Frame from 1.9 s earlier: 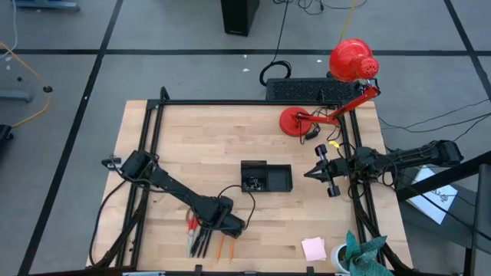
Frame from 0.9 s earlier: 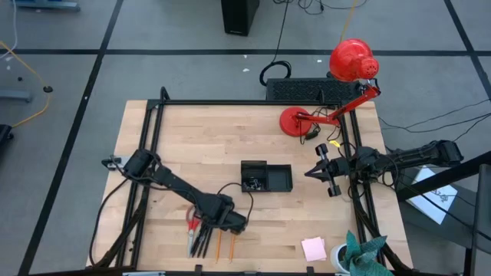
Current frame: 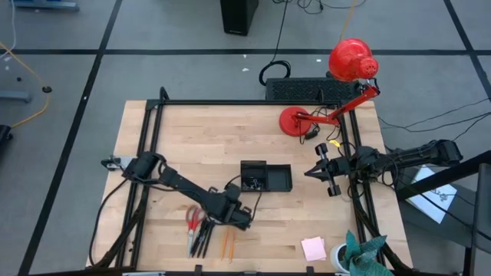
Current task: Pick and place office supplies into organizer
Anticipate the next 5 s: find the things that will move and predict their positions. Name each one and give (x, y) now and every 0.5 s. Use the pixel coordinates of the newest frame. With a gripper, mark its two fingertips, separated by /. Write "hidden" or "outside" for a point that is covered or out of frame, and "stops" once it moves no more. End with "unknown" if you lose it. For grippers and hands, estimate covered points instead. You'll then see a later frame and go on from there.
orange pencil: (233, 241) (232, 240) (232, 240) (232, 240) (232, 240) (232, 240) (231, 240) (231, 240) (219, 240) stops
orange pencil: (226, 238) (231, 238) (231, 238) (230, 238) (230, 238) (226, 238) (217, 239) stops
robot's left gripper: (232, 197)/(236, 199) (232, 196)/(236, 199) (236, 211)/(240, 214) (237, 219)/(240, 222) (236, 219)/(239, 222) (235, 220)/(238, 223) (235, 222)/(238, 225) (228, 221)/(231, 224) (216, 221)/(219, 224) (218, 223)/(222, 225) (221, 222)/(227, 226)

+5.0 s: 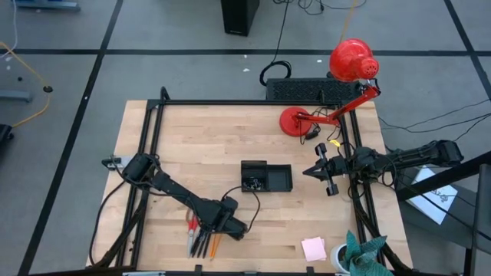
orange pencil: (218, 240) (214, 238) (212, 238) (211, 237) (214, 231) (232, 205) (250, 180) (264, 160) (262, 165) stops
robot's left gripper: (221, 222)/(227, 226) (224, 225)/(224, 226) (236, 217)/(236, 217) (241, 215)/(242, 216) (248, 209)/(248, 209) (271, 177)/(271, 178) (283, 159)/(283, 160) (273, 156)/(273, 157) (272, 163)/(272, 163) stops

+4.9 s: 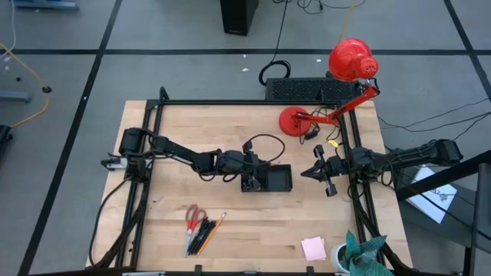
orange pencil: (212, 234) (212, 234) (212, 234) (212, 234) (212, 234) (211, 234) (213, 235) (216, 222) (218, 216) (216, 215) (221, 215)
robot's left gripper: (271, 165)/(271, 167) (270, 163)/(271, 169) (250, 166)/(251, 173) (228, 209)/(231, 215) (222, 214)/(227, 222) (216, 215)/(222, 223) (219, 215)/(223, 218) (223, 198)/(225, 199) (224, 197)/(227, 199) (224, 201)/(225, 201) (240, 194)/(241, 194)

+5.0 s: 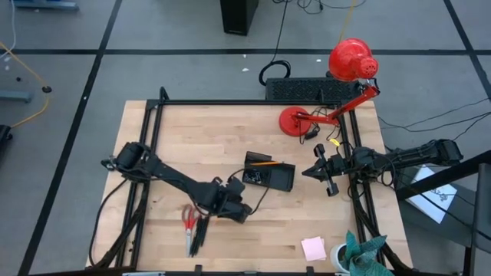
orange pencil: (221, 215) hidden (265, 156) (267, 152) (268, 157) stops
robot's left gripper: (240, 194)/(241, 194) (266, 184)/(267, 184) (274, 153)/(274, 154) (281, 148)/(281, 150) (282, 156)/(282, 157) (277, 159)/(277, 161) (277, 156)/(277, 160) (272, 149)/(273, 157) (238, 196)/(238, 197) (254, 186)/(254, 187) (274, 167)/(274, 178)

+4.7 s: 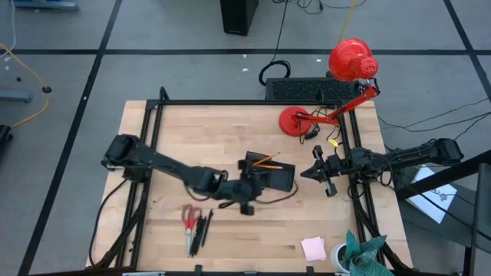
robot's left gripper: (265, 180)/(265, 186) (277, 165)/(277, 176) (277, 166)/(276, 174) (277, 163)/(277, 171) (277, 167)/(277, 168) (283, 165)/(283, 166) (279, 164)/(279, 165) (276, 163)/(276, 164) (277, 163)/(277, 169) (276, 158)/(276, 168) (219, 199)/(220, 204)

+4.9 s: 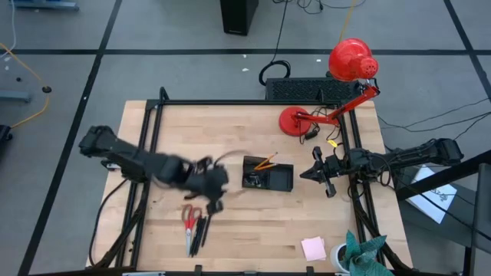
black pen: (206, 228) hidden hidden hidden (208, 228) (208, 228) (205, 227) (214, 218) (230, 203) (247, 188) (261, 162)
robot's left gripper: (225, 185)/(227, 191) (210, 220)/(211, 221) (219, 231)/(220, 232) (211, 215)/(217, 220) (211, 212)/(216, 217) (209, 214)/(215, 219) (215, 217)/(217, 219) (238, 205)/(239, 206) (240, 195)/(241, 196) (261, 190)/(261, 191) (266, 161)/(266, 162)

